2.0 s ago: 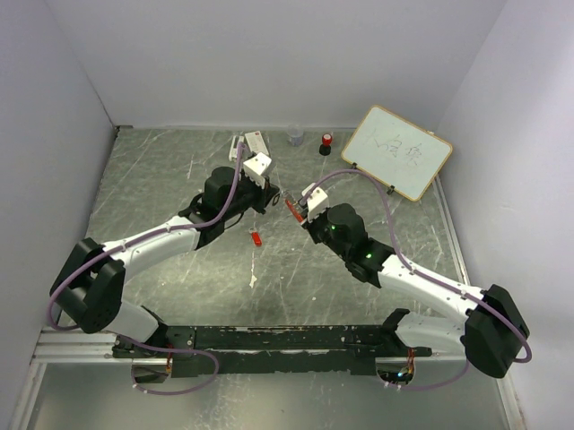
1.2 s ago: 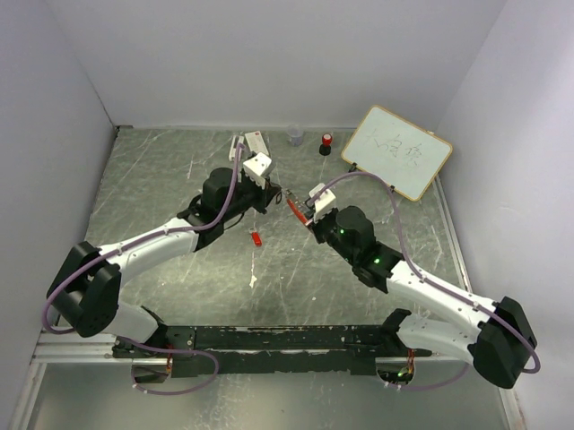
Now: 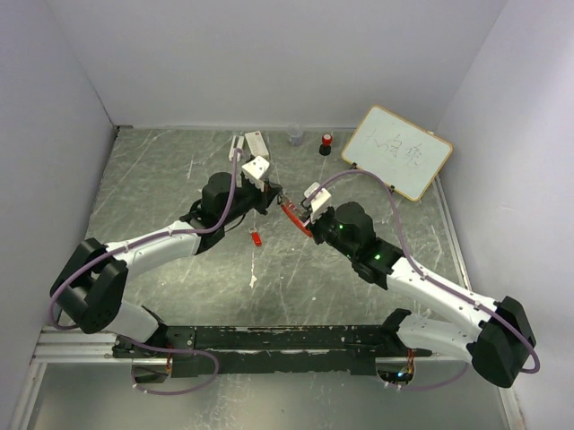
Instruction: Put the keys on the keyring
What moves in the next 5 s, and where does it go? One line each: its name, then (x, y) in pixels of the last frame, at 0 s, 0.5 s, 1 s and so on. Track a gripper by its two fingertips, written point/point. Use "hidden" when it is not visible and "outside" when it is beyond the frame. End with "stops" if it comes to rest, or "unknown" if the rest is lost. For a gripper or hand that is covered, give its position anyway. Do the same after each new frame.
metal keyring holder with red handle: (297, 216) (296, 217) (299, 217) (299, 215) (297, 211) (287, 202) (273, 190) (285, 198) (274, 195) stops
key with black tag: (280, 197) (279, 197) (278, 196) (276, 193) (275, 188) (275, 182) (272, 178) (274, 178) (275, 180) (275, 186) (277, 187)
robot's left gripper: (280, 187)/(280, 187) (281, 187)/(281, 187) (278, 184)/(278, 184) (276, 180)/(276, 180) (273, 177)/(273, 177) (273, 170)/(273, 170) (273, 166)/(273, 166) (278, 166)/(278, 166) (282, 169)/(282, 169) (282, 173)/(282, 173) (281, 181)/(281, 181)
robot's right gripper: (300, 216)/(301, 215) (299, 217)/(300, 216) (303, 216)/(305, 215) (304, 214)/(305, 213) (302, 211)/(303, 210) (300, 208)/(303, 206) (302, 214)/(311, 208) (305, 209)/(320, 200) (301, 203)/(315, 194) (299, 199)/(311, 189) (294, 192)/(306, 181)

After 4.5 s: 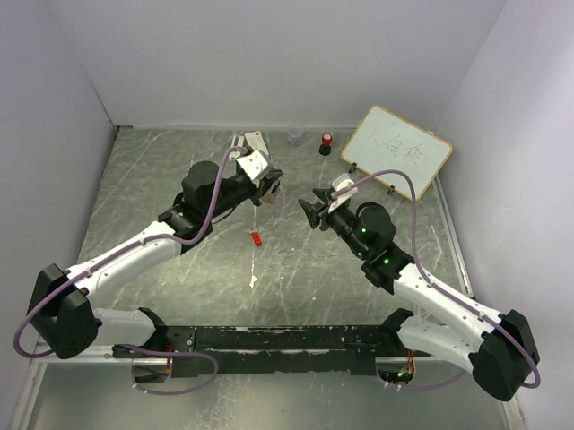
metal keyring holder with red handle: (272, 192) (274, 194) (275, 196) (277, 199) (280, 210) (285, 211) (287, 202) (281, 202) (258, 221) (245, 229) (239, 230)
key with black tag: (275, 185) (277, 187) (278, 189) (281, 190) (287, 188) (289, 190) (292, 190) (292, 189) hidden (226, 254) (226, 254)
key with red tag: (256, 236) (256, 236) (256, 236) (256, 236) (256, 236) (256, 236) (256, 236) (256, 236) (256, 236) (244, 232) (242, 231)
robot's left gripper: (282, 173)/(282, 173) (281, 181)/(281, 181) (281, 178)/(281, 178) (282, 175)/(282, 175) (289, 175)/(289, 175) (294, 176)/(294, 176) (295, 174)/(295, 174) (274, 167)/(295, 176) (243, 170)/(265, 176) (232, 164)/(252, 167) (197, 172)/(219, 167)
robot's right gripper: (299, 199)/(312, 190) (295, 192)/(307, 181) (287, 196)/(295, 187) (285, 196)/(292, 189) (284, 195)/(289, 190) (285, 192)/(288, 190) (291, 189)/(292, 188) (298, 187)/(299, 187) (299, 182)/(300, 182) (300, 184)/(301, 183) (260, 222)/(267, 216)

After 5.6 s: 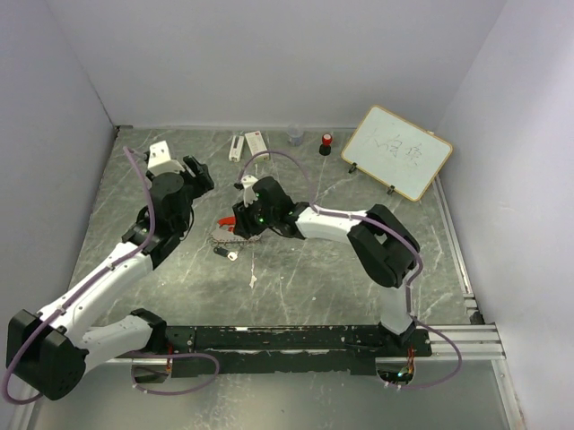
metal keyring holder with red handle: (230, 231) (227, 232) (225, 228) (224, 222) (228, 219) (252, 223) (281, 234) (289, 250) stops
robot's left gripper: (181, 172)/(203, 164) (179, 172)/(201, 164) (175, 173)/(197, 165) (176, 175)/(198, 168) (178, 175)/(199, 169) (185, 178)/(205, 172) (218, 198)/(233, 199) (225, 206)/(238, 209) (242, 219)/(255, 222) (253, 234)/(265, 238) (254, 237)/(267, 242)
robot's right gripper: (234, 233)/(242, 227) (229, 241)/(238, 236) (227, 241)/(234, 238) (231, 231)/(232, 230) (234, 201)/(235, 201) (267, 211)/(268, 211) (292, 222)/(293, 222) (298, 252)/(310, 249) (299, 253)/(312, 249) (292, 260)/(301, 256) (299, 254)/(310, 251)

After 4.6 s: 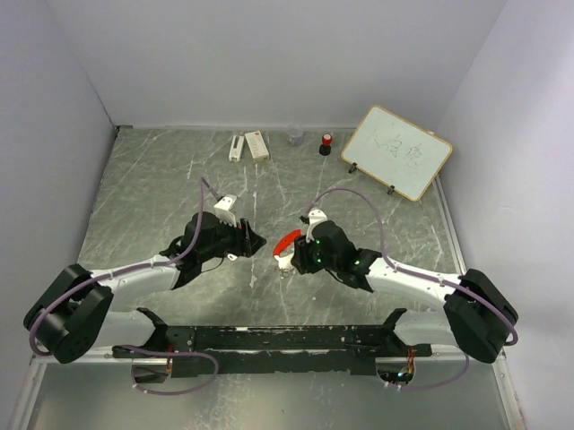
metal keyring holder with red handle: (288, 250) (288, 250) (289, 250) (289, 250) (289, 250) (289, 249) (290, 245) (290, 242) stops
robot's left gripper: (253, 235)/(265, 240) (254, 237)/(267, 242) (255, 237)/(267, 241) (254, 235)/(267, 239) (254, 235)/(266, 239) (254, 235)/(266, 238) (253, 234)/(266, 238) (254, 232)/(266, 236) (265, 239)/(275, 245) (267, 245)/(278, 253) (265, 243)/(276, 250)
robot's right gripper: (292, 261)/(301, 257) (301, 253)/(312, 250) (302, 252)/(310, 250) (303, 255)/(309, 254) (304, 256)/(308, 255) (304, 256)/(306, 256) (307, 249)/(308, 248) (305, 240)/(306, 239) (300, 234)/(301, 234) (297, 229)/(298, 229) (296, 227)/(297, 226)

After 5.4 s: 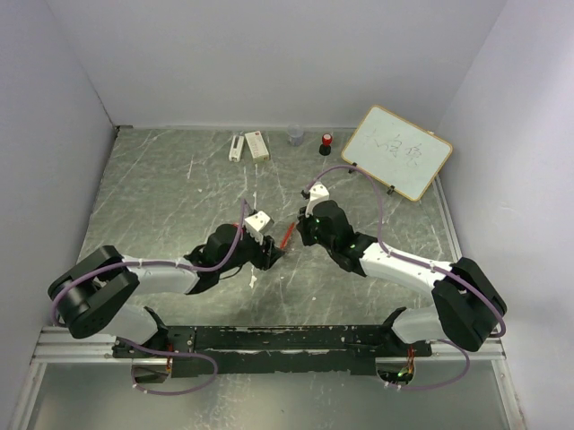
metal keyring holder with red handle: (288, 239) (289, 237) (292, 234) (289, 216) (290, 207) (288, 213) (285, 214) (289, 219) (292, 230) (290, 240) (289, 246)
robot's left gripper: (275, 242)/(284, 252) (282, 243)/(288, 250) (285, 242)/(285, 242) (278, 231)/(278, 231) (276, 227)/(276, 227) (274, 232)/(274, 232) (269, 229)/(269, 229) (273, 235)/(273, 235) (276, 227)/(276, 227) (276, 240)/(276, 240) (272, 242)/(272, 242)
robot's right gripper: (297, 226)/(298, 225) (296, 225)/(297, 225) (298, 219)/(299, 219) (310, 196)/(324, 193) (319, 202)/(334, 200) (321, 203)/(335, 198) (312, 211)/(325, 206) (293, 222)/(308, 211) (298, 222)/(316, 204) (291, 229)/(305, 209) (285, 235)/(295, 215)

